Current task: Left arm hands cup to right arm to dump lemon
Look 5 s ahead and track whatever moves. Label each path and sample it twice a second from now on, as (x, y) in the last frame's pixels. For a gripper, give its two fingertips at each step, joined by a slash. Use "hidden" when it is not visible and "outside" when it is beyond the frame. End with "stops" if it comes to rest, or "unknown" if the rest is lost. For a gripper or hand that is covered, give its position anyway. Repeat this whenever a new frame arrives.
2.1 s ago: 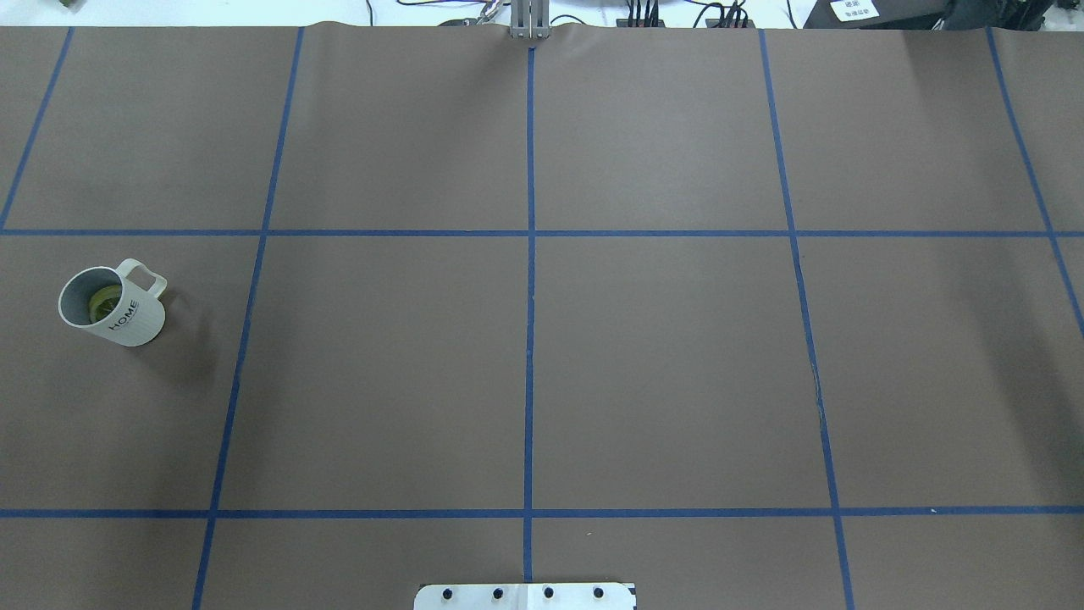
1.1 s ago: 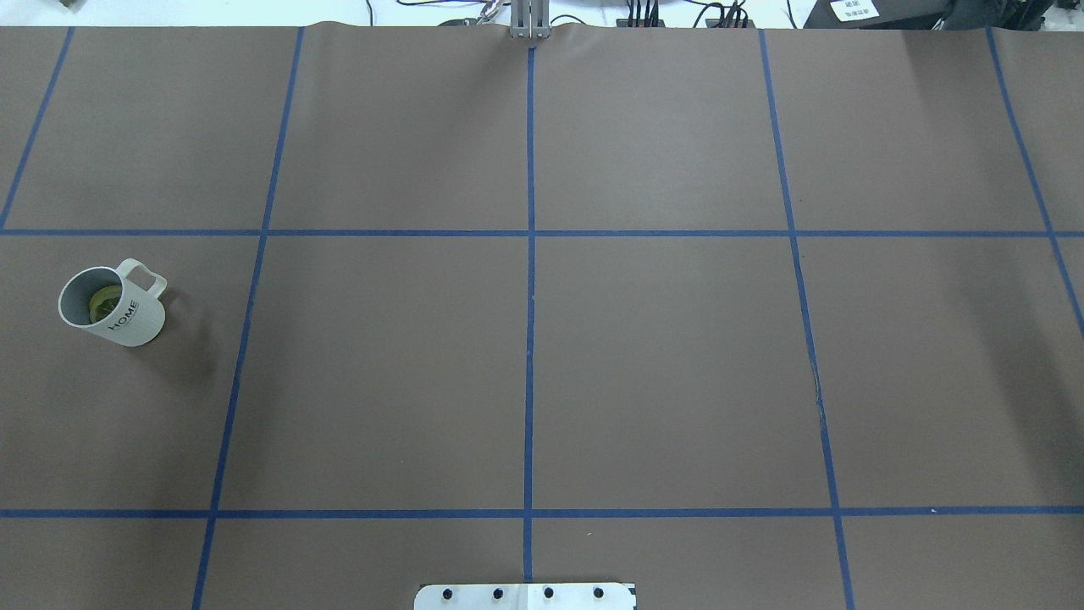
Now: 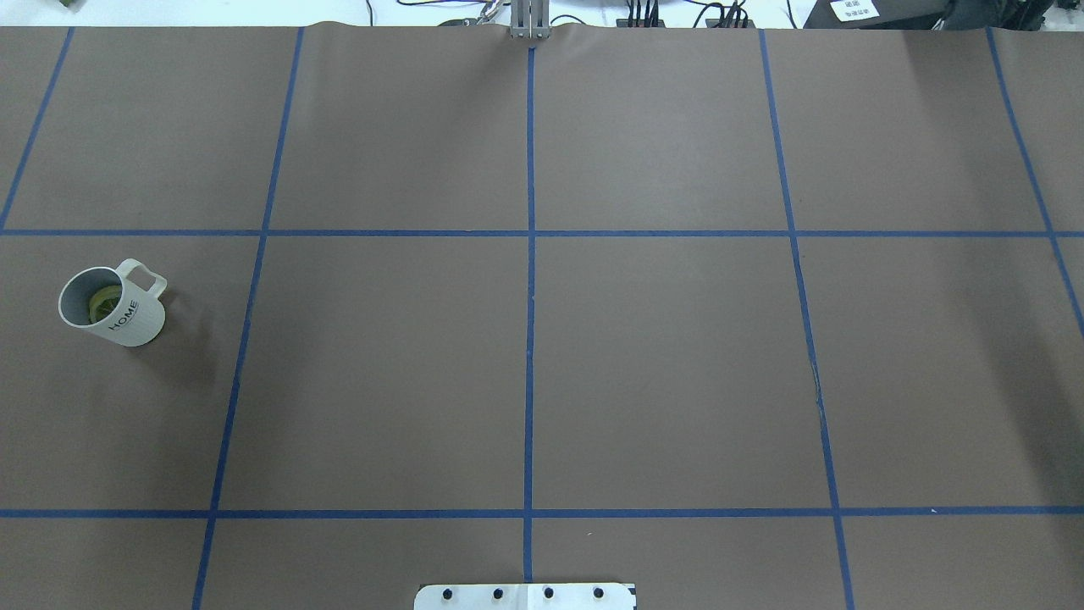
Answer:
white mug: (115, 305) (115, 305) (115, 305) (115, 305) (115, 305) (115, 305) (122, 303) (153, 296) (229, 276) (305, 256) (394, 232)
lemon slice: (107, 305) (107, 305) (107, 305) (107, 305) (107, 305) (107, 305) (113, 304) (144, 298) (217, 279) (291, 260) hidden
robot's left gripper: outside outside outside/(43, 298) (27, 263)/(76, 289) (43, 270)/(89, 295) (55, 280)/(100, 305) (71, 292)/(101, 308) (108, 284)/(110, 285) (137, 252)/(140, 252) (248, 250)/(251, 249) (373, 236)/(376, 235)
robot's right gripper: outside outside outside outside outside outside outside outside outside (1079, 254)/outside (982, 211)/(1023, 187)

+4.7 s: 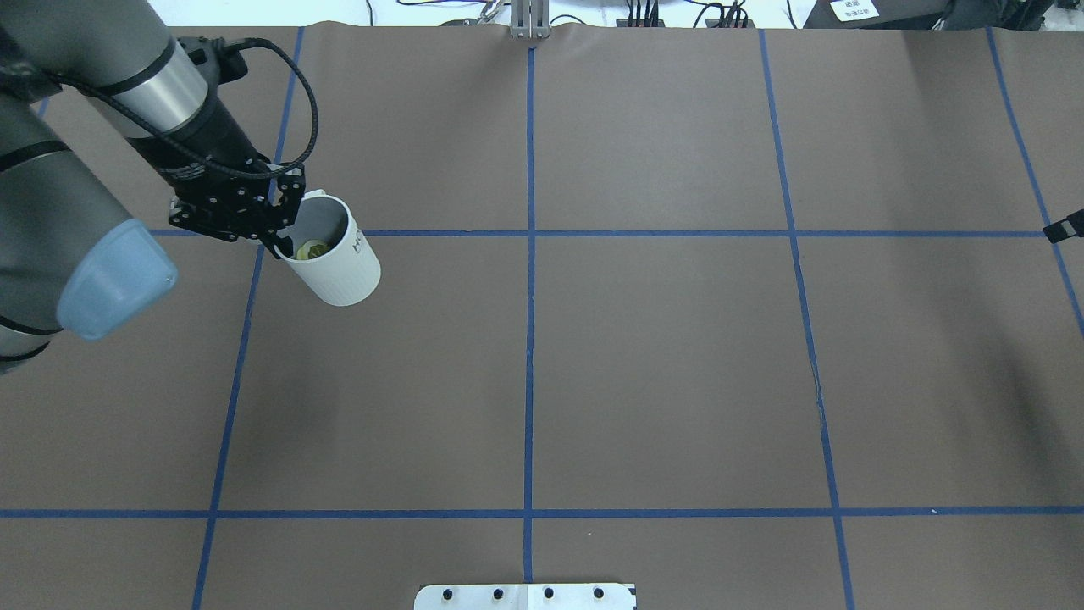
white mug: (330, 249) (426, 223) (506, 204) (545, 201) (557, 198) (562, 198) (568, 216) (572, 227) (575, 232) (578, 239) (581, 247)
lemon slice: (315, 254) hidden hidden (556, 193) (568, 191) (574, 191) (580, 209) (583, 221) (585, 227) (588, 234) (591, 242)
robot's left gripper: (290, 252)/(293, 251) (409, 224)/(412, 222) (475, 203)/(477, 201) (511, 206)/(514, 204) (524, 205)/(526, 204) (529, 204)/(531, 203) (536, 224)/(538, 222) (539, 233)/(542, 232) (542, 238)/(544, 236) (547, 247)/(550, 246) (548, 253)/(551, 252)
robot's right gripper: (1046, 236)/outside (943, 201)/(984, 178) (804, 206)/(852, 177) (713, 240)/(763, 206) (633, 274)/(689, 239) (576, 302)/(635, 266) (564, 300)/(625, 265) (554, 292)/(618, 259) (550, 284)/(615, 252) stops

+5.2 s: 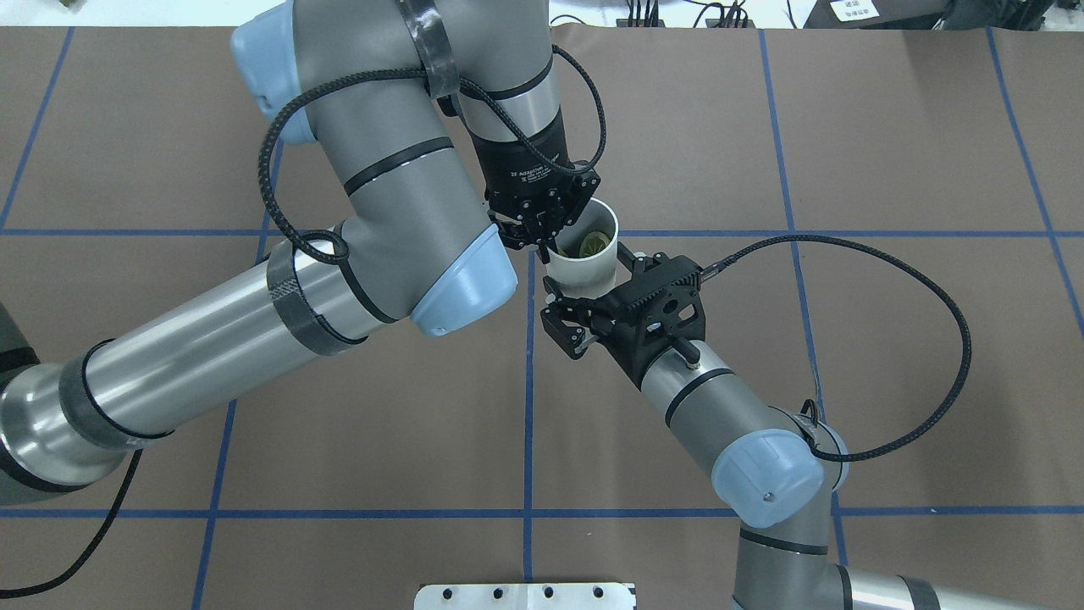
white mug: (583, 251) (586, 261) (587, 264) (587, 264) (615, 253) (663, 234) (811, 216) (952, 207) (1038, 229) hidden hidden
lemon slice: (593, 246) (597, 256) (599, 259) (598, 258) (625, 252) (670, 243) hidden hidden hidden hidden hidden
robot's left gripper: (547, 255)/(550, 254) (551, 265)/(554, 264) (556, 273)/(559, 272) (558, 276)/(563, 274) (525, 259)/(581, 233) (470, 204)/(550, 161) (461, 194)/(540, 150) (460, 199)/(539, 156) (460, 199)/(538, 156) (465, 204)/(543, 161) (470, 209)/(547, 165)
robot's right gripper: (546, 280)/(612, 248) (547, 280)/(613, 250) (545, 279)/(611, 249) (547, 276)/(607, 249) (548, 272)/(608, 246) (597, 251)/(654, 239) (764, 224)/(807, 220) (907, 210)/(945, 213) (1012, 217)/(1047, 223) outside outside

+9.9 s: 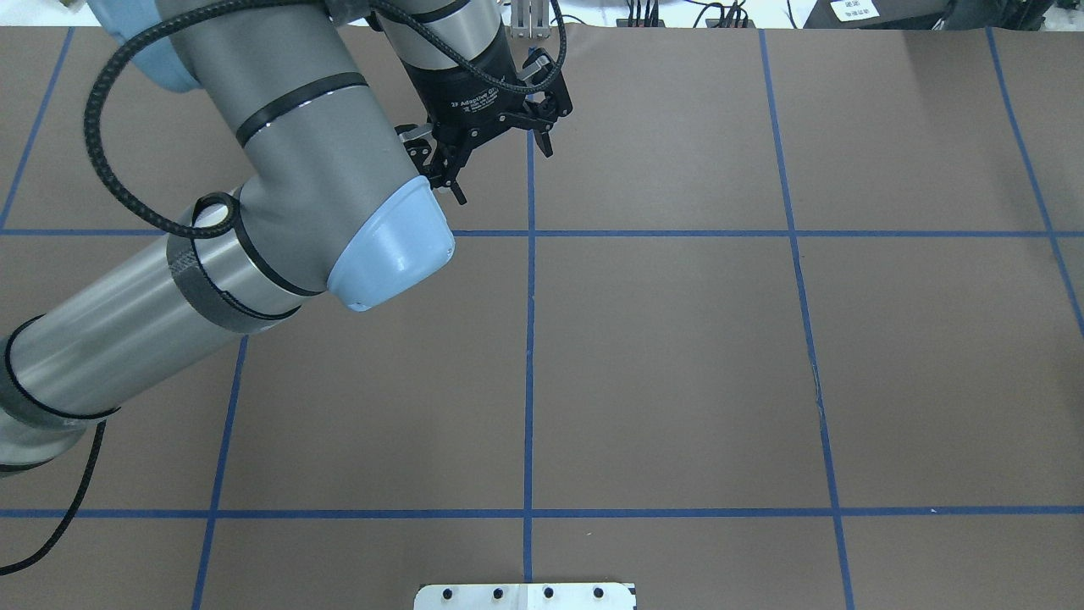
white mug: hidden hidden (969, 78) (859, 53) (721, 84) (631, 127) (582, 158) (548, 180) (538, 183) stops
robot's left gripper: (464, 194)/(541, 152) (459, 193)/(537, 151) (443, 171)/(523, 132) (431, 155)/(513, 119) (413, 137)/(495, 102) (410, 139)/(492, 107) (420, 135)/(501, 104) (440, 133)/(517, 104) (461, 162)/(529, 138) (473, 185)/(531, 164) (486, 196)/(533, 179)
robot's right gripper: outside outside (998, 67)/(983, 113) (823, 41)/(847, 74) (671, 82)/(718, 99) (580, 137)/(637, 141) (536, 173)/(599, 170) (509, 191)/(574, 179) (498, 193)/(563, 177) stops

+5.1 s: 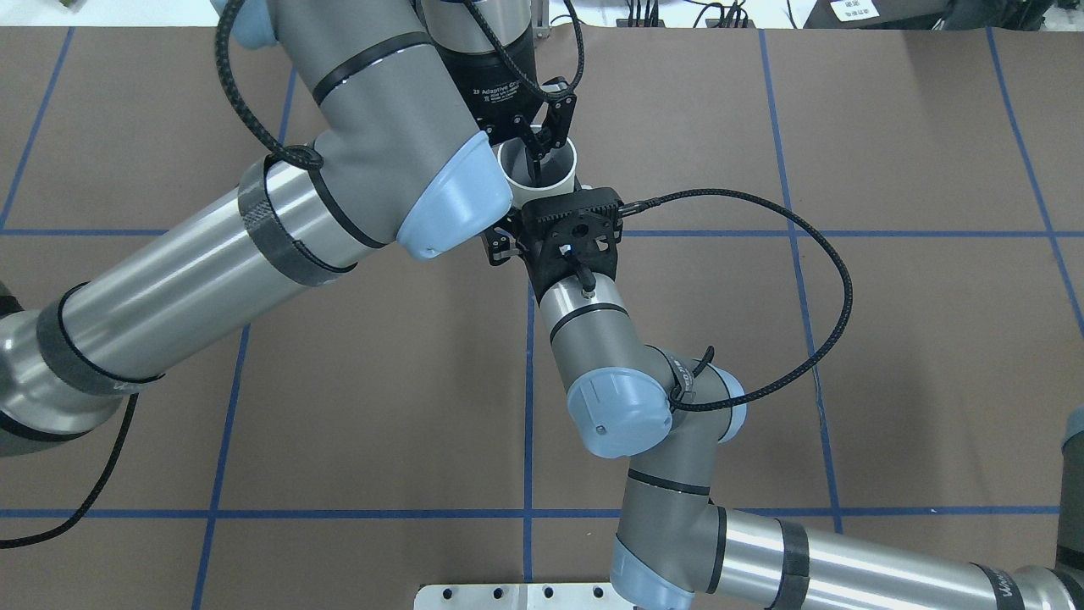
white mug: (537, 183) (538, 184) (540, 185) (543, 188) (544, 190) (544, 189) (547, 186) (542, 177) (528, 150) (448, 149) (351, 156)
robot's left gripper: (486, 197)/(533, 180) (488, 196)/(535, 179) (491, 195)/(533, 180) (495, 194)/(529, 182) (496, 194)/(528, 182) (511, 189)/(515, 188) (509, 188)/(513, 187) (500, 174)/(505, 172) (488, 145)/(493, 143) (448, 104)/(453, 103) (319, 132)/(324, 131)
robot's right gripper: (498, 186)/(564, 175) (499, 186)/(566, 175) (500, 187)/(567, 177) (502, 192)/(568, 181) (500, 195)/(566, 184) (499, 194)/(566, 183) (505, 198)/(579, 186) (518, 217)/(593, 204) (515, 249)/(589, 235) (526, 250)/(601, 233) (564, 221)/(634, 203)

